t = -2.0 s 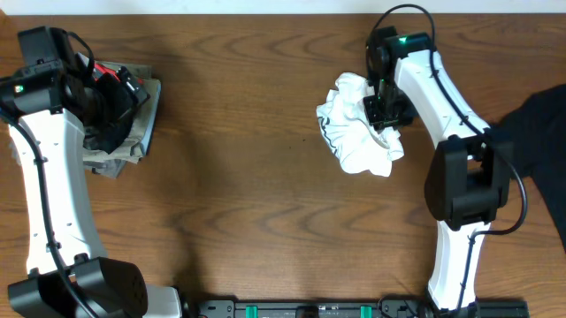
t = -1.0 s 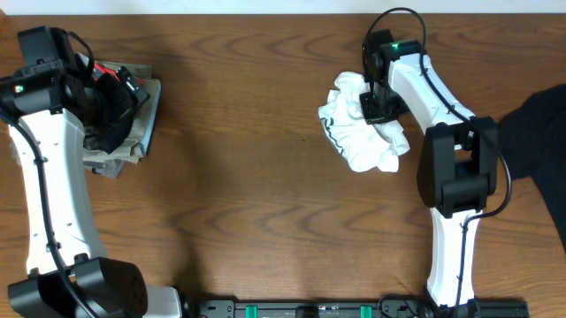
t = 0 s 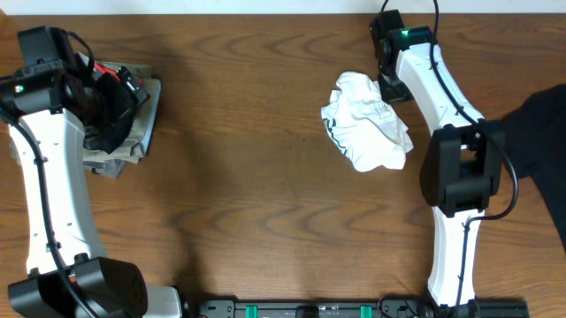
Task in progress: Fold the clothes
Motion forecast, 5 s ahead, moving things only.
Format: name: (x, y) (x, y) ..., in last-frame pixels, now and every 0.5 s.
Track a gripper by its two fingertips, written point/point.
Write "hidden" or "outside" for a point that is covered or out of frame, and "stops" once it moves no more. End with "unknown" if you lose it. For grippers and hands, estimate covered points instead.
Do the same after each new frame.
white garment: (366, 123) (366, 123) (366, 123) (366, 123) (368, 123) (374, 121) (379, 121) (380, 121) (386, 120) stops
robot's left gripper: (110, 124)/(146, 94) (110, 124)/(146, 95) (110, 124)/(146, 95) (110, 124)/(146, 95) (110, 124)/(146, 95) (110, 124)/(146, 95) (110, 124)/(146, 95) (110, 124)/(146, 95) (110, 124)/(146, 95) (110, 124)/(146, 95) (134, 118)/(171, 96)
robot's right gripper: (413, 95)/(413, 95) (380, 100)/(391, 98) (345, 111)/(357, 109) (352, 112)/(364, 111) (353, 116)/(354, 116) (368, 108)/(368, 108) (380, 100)/(380, 100) (392, 108)/(392, 108) (410, 114)/(429, 110) (379, 118)/(393, 117) (382, 132)/(382, 132)

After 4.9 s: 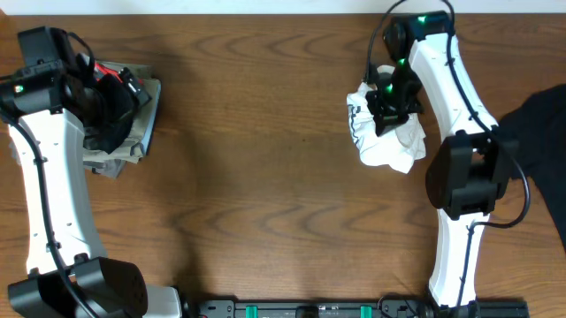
white garment: (387, 120) (387, 120) (387, 120) (387, 120) (386, 120) (384, 121) (366, 122) (353, 124) (347, 126) (345, 127) (341, 127)
robot's left gripper: (116, 123)/(152, 96) (249, 119)/(271, 117) (339, 135)/(340, 135) (372, 135)/(373, 136) (374, 147)/(375, 147) (358, 151)/(358, 151) (329, 138)/(330, 138) (309, 130)/(310, 130) (304, 131)/(305, 131) stops
robot's right gripper: (379, 134)/(379, 134) (394, 119)/(394, 119) (403, 112)/(403, 112) (400, 109)/(400, 109) (400, 107)/(400, 107) (394, 120)/(394, 120) (401, 124)/(401, 124) (409, 119)/(409, 119) (349, 116)/(349, 116) (339, 147)/(339, 147) (372, 159)/(372, 159)

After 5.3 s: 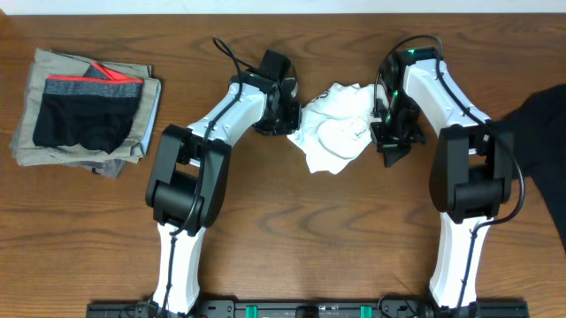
white garment: (336, 127) (336, 127) (336, 127) (338, 131) (339, 135) (340, 136) (341, 136) (344, 135) (351, 132) (355, 129) (354, 129)
robot's left gripper: (295, 129)/(296, 129) (293, 123)/(294, 124) (293, 124)/(294, 124) (292, 124)/(293, 124) (290, 120)/(291, 120) (323, 134)/(324, 134) (328, 139)/(329, 139) (324, 148)/(325, 148) (318, 159)/(319, 159) (307, 162)/(309, 162) (270, 134)/(308, 133)
robot's right gripper: (387, 165)/(387, 165) (366, 132)/(366, 132) (337, 148)/(337, 148) (357, 176)/(357, 176) (370, 132)/(370, 132) (352, 92)/(352, 92) (341, 96)/(341, 96) (343, 101)/(343, 101) (348, 106)/(348, 106) (364, 84)/(371, 86) (394, 46)/(424, 55)

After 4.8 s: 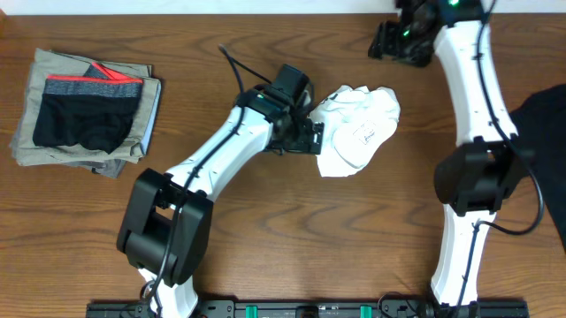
white garment: (355, 129) (354, 129) (354, 129) (354, 129) (356, 124) (360, 116) (315, 96) (271, 92) (236, 100) (201, 107) (180, 105)
robot's left gripper: (282, 142)/(320, 145) (284, 140)/(318, 135) (305, 154)/(336, 140) (319, 157)/(351, 143) (336, 143)/(354, 135) (336, 134)/(338, 134) (280, 105)/(281, 105) (235, 106)/(235, 106) (193, 115)/(194, 115) (166, 111)/(167, 111) (151, 100)/(152, 101)
robot's right gripper: (373, 51)/(401, 57) (404, 50)/(434, 59) (404, 47)/(434, 55) (404, 47)/(434, 54) (404, 48)/(434, 54) (404, 52)/(434, 58) (406, 55)/(436, 60) (407, 59)/(437, 65) stops

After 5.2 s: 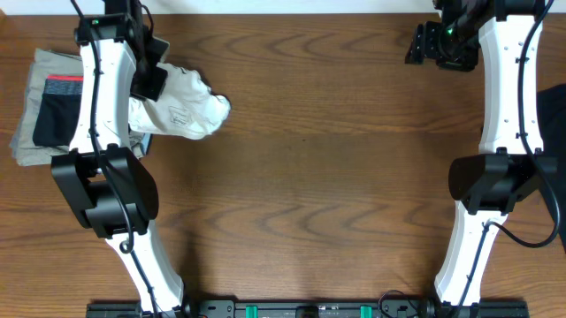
white garment: (175, 102) (143, 91) (126, 87) (100, 84) (87, 80) (82, 84) stops
robot's left gripper: (144, 93)/(145, 94) (118, 84)/(119, 84) (93, 80)/(94, 80) (50, 79)/(52, 79) (46, 76)/(47, 76) (10, 69)/(48, 69) (20, 63)/(46, 56) (32, 23)/(41, 21) (63, 67)/(65, 66) (7, 21)/(13, 18) (65, 59)/(70, 56)

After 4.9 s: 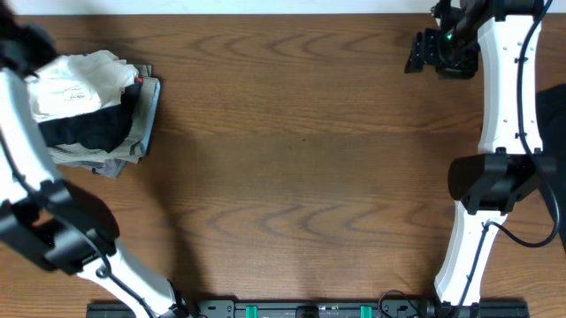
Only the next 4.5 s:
robot's left gripper: (44, 49)/(50, 46) (106, 80)/(115, 77) (65, 59)/(101, 46) (48, 86)/(103, 70) (94, 157)/(150, 148) (134, 185)/(188, 190) (151, 184)/(203, 196) stops
robot's right gripper: (406, 69)/(437, 75) (405, 68)/(436, 74) (405, 64)/(436, 70) (402, 59)/(426, 63) (388, 75)/(418, 70) (436, 132)/(471, 131) (442, 168)/(476, 169) (413, 163)/(470, 168) (413, 170)/(471, 175) (419, 158)/(471, 157)

